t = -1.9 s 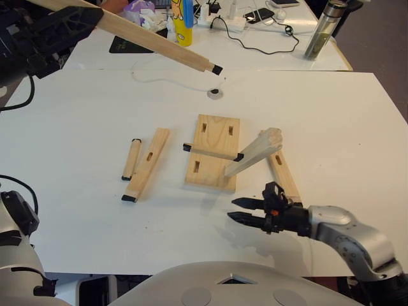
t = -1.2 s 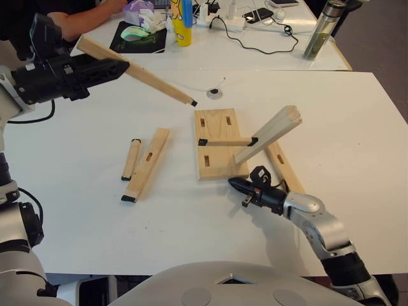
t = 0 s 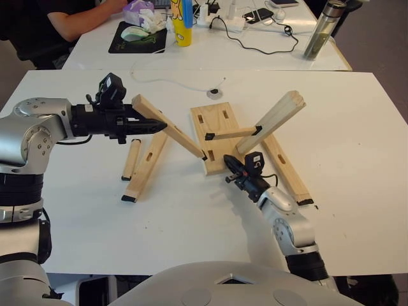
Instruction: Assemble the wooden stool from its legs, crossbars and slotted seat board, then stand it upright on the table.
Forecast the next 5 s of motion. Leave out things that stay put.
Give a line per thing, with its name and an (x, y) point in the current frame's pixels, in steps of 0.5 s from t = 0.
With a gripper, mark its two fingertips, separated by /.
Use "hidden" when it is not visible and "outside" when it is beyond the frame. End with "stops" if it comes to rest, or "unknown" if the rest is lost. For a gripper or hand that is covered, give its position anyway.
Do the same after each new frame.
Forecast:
wooden stool leg: (169, 127) (177, 126) (184, 126) (191, 126) (199, 126) (203, 129) stops
left gripper: (167, 126)/(152, 113) (177, 126)/(162, 112) (185, 127)/(171, 111) (193, 128)/(180, 111) (203, 129)/(192, 111) (208, 132)/(199, 114) stops
right gripper: (224, 157)/(226, 155) (223, 155)/(225, 153) (222, 154)/(224, 152) (222, 154)/(224, 152) (223, 154)/(225, 152) (219, 158)/(221, 156) (217, 139)/(220, 137) (217, 113)/(220, 112) (225, 99)/(228, 98) (225, 122)/(228, 121) (220, 159)/(223, 157)

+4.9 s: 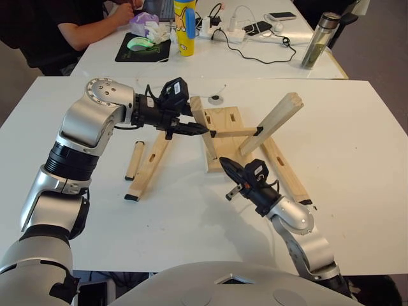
left gripper: (209, 130)/(199, 113) (211, 129)/(202, 111) (214, 129)/(206, 113) (217, 132)/(210, 116) (181, 132)/(168, 117) (177, 26)/(169, 23) (200, 19)/(195, 17) (225, 54)/(221, 52) (199, 0)/(193, 0) (168, 0)/(163, 0) (150, 100)/(147, 99)
right gripper: (219, 159)/(222, 157) (225, 158)/(227, 156) (227, 158)/(229, 156) (226, 158)/(229, 156) (219, 154)/(221, 152) (216, 152)/(219, 150) (215, 150)/(218, 149) (215, 150)/(218, 149) (215, 151)/(217, 149) (215, 152)/(218, 151) (295, 143)/(298, 142)

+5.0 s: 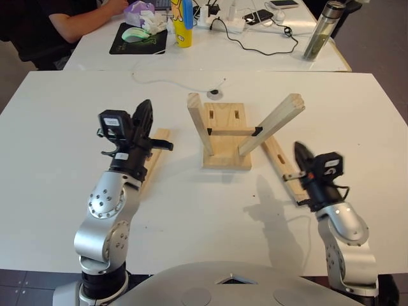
slotted wooden seat board: (226, 136) (225, 136) (224, 136) (221, 136) (216, 137) (215, 137) (215, 138) (216, 141) (223, 149) stops
wooden stool leg: (200, 123) (199, 123) (193, 122) (193, 123) (187, 123) (185, 122) (183, 120) (177, 110) (185, 99) stops
wooden stool leg: (272, 125) (270, 125) (265, 123) (263, 125) (257, 126) (255, 126) (251, 128) (229, 138) (199, 145) (199, 145) (193, 142)
short wooden crossbar with black ends: (235, 131) (233, 131) (227, 130) (226, 132) (220, 132) (219, 132) (216, 132) (201, 129) (191, 118) (191, 118) (190, 114)
wooden stool leg: (285, 167) (285, 167) (283, 167) (285, 168) (285, 167) (284, 167) (284, 167) (285, 170) (292, 178) stops
left gripper: (150, 100)/(147, 99) (154, 81)/(151, 81) (178, 110)/(174, 108) (110, 91)/(107, 91) (145, 126)/(142, 125) (169, 156)/(167, 154) (187, 179)/(185, 177) (185, 159)/(183, 156) (173, 137)/(171, 135) (170, 163)/(169, 161) (181, 169)/(179, 166)
right gripper: (295, 143)/(298, 142) (305, 109)/(308, 108) (275, 110)/(279, 108) (303, 113)/(306, 112) (274, 130)/(277, 129) (256, 136)/(259, 134) (245, 139)/(248, 136) (221, 141)/(223, 138) (207, 126)/(208, 124) (258, 128)/(260, 126) (255, 139)/(256, 136)

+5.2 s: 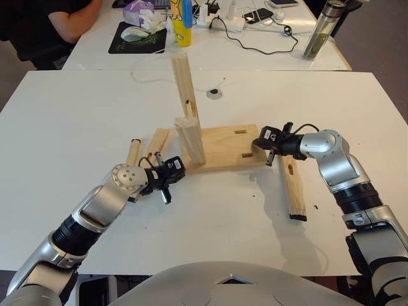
slotted wooden seat board: (222, 149) (211, 152) stops
wooden stool leg: (187, 96) (168, 100) (169, 100) (176, 96) (182, 92) (187, 89) stops
wooden stool leg: (191, 141) (217, 81) (219, 82) (228, 85) (238, 88) (245, 90) stops
short wooden crossbar with black ends: (189, 113) (194, 98) (196, 98) (203, 97) (210, 97) (215, 96) stops
short wooden crossbar with black ends: (131, 159) (131, 159) (131, 159) (131, 159) (131, 159) (131, 159) (131, 159) (130, 159) (129, 132) (159, 95) (193, 104)
left gripper: (185, 171)/(184, 168) (186, 159)/(184, 157) (186, 153)/(184, 150) (163, 140)/(158, 137) (140, 126)/(132, 123) (124, 121)/(113, 118) (134, 147)/(121, 145) (136, 158)/(124, 155) (135, 134)/(123, 129) (165, 102)/(152, 91) (200, 111)/(189, 99)
right gripper: (253, 143)/(254, 140) (226, 168)/(228, 166) (254, 133)/(256, 131) (258, 132)/(260, 130) (262, 132)/(263, 129) (261, 132)/(263, 130) (246, 137)/(248, 135) (238, 132)/(240, 130) (230, 116)/(234, 113) (221, 91)/(228, 90) (217, 79)/(224, 79)

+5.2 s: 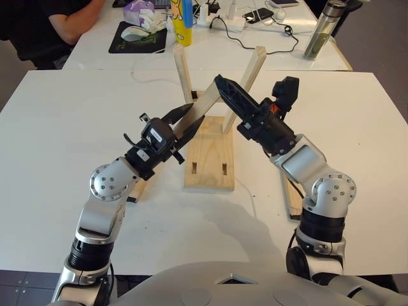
short wooden crossbar with black ends: (198, 108) (199, 112) (214, 119) (245, 129) (302, 141) (307, 151) (305, 159) (296, 157) (282, 143) (281, 142) (284, 140)
wooden stool leg: (292, 178) (292, 178) (292, 178) (292, 178) (292, 178) (292, 179) (292, 181) (286, 175) (273, 162) stops
left gripper: (205, 115)/(194, 103) (207, 118)/(196, 106) (207, 116)/(185, 96) (204, 113)/(172, 90) (198, 108)/(155, 87) (196, 116)/(155, 97) (195, 120)/(156, 101) (198, 119)/(161, 98) (202, 116)/(166, 95) (205, 118)/(168, 97) (208, 120)/(170, 102)
right gripper: (214, 78)/(221, 76) (213, 82)/(222, 80) (223, 94)/(231, 91) (253, 106)/(261, 104) (312, 120)/(320, 118) (317, 130)/(326, 128) (313, 140)/(322, 138) (303, 139)/(311, 138) (287, 125)/(295, 123) (284, 114)/(292, 112) (300, 58)/(305, 57)

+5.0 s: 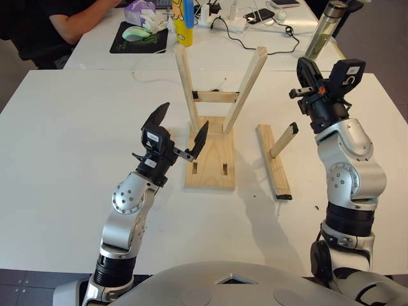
left gripper: (208, 120)/(170, 102) (209, 120)/(170, 103) (210, 120)/(171, 103) (211, 120)/(173, 102) (211, 120)/(173, 102) (213, 119)/(175, 101) (212, 121)/(174, 103) (203, 126)/(164, 113) (202, 128)/(162, 116) (206, 126)/(168, 110) (210, 123)/(171, 105)
right gripper: (300, 58)/(305, 57) (292, 70)/(297, 69) (278, 94)/(282, 94) (280, 93)/(284, 92) (308, 36)/(314, 36) (285, 80)/(290, 79) (317, 78)/(321, 77) (304, 153)/(315, 151) (279, 172)/(300, 168) (270, 171)/(290, 169) (268, 171)/(284, 170)

